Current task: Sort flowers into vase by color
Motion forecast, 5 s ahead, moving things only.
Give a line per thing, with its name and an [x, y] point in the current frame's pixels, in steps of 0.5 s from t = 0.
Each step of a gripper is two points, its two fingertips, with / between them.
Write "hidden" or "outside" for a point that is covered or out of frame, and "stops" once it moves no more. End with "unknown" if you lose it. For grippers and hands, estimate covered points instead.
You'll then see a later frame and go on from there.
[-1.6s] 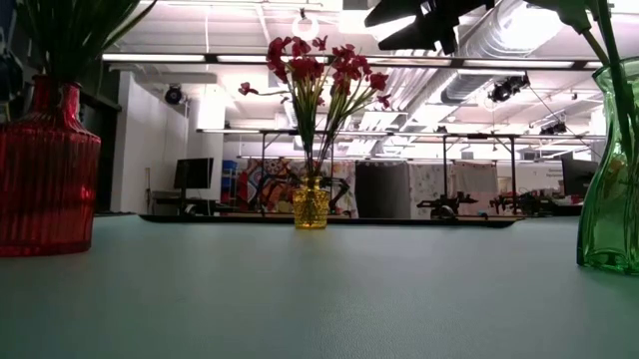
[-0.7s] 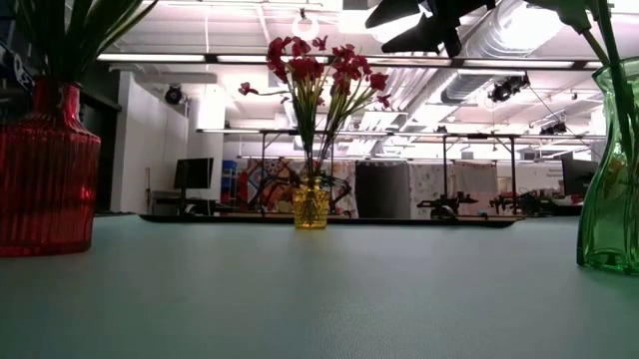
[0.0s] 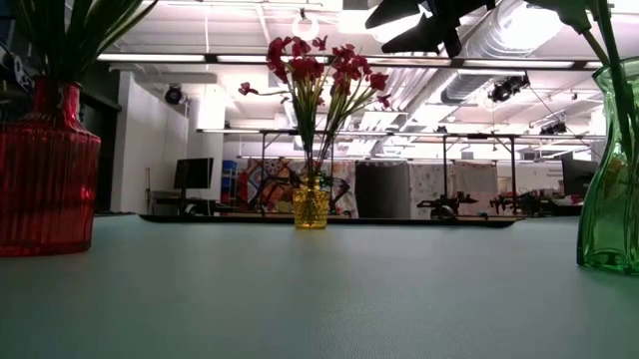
red ribbed glass vase: [46, 174] [46, 174] [46, 174] [46, 174] [42, 171] [40, 168] [49, 171] [57, 173] [63, 175] stops
yellow flowers with green stems: [68, 42] [68, 42] [68, 42] [67, 42] [46, 39] [26, 37] [48, 39] [71, 41] [84, 43] stops
robot's left gripper: outside outside outside outside outside outside [93, 32]/[71, 14] [100, 10]/outside [100, 8]/outside outside outside

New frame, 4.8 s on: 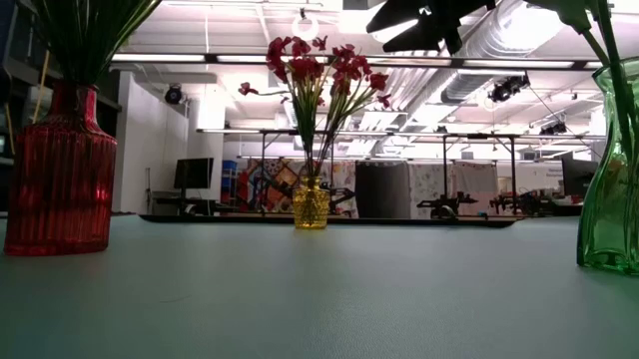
robot's left gripper: outside [137, 2]/outside [147, 6]/[147, 5] [174, 47]/[174, 47] [178, 78]/[178, 78] [178, 79]/[178, 79] [178, 79]/[178, 79] [176, 79]/[176, 79] [169, 76]/[169, 76] stops
robot's right gripper: [368, 31]/[383, 48] [373, 39]/[390, 47] [387, 51]/[402, 58] [409, 73]/[420, 77] [478, 122]/[478, 123] [472, 129]/[472, 129] [475, 146]/[475, 146] [481, 141]/[481, 141] [495, 68]/[495, 68] [496, 73]/[496, 73] [495, 77]/[495, 77]

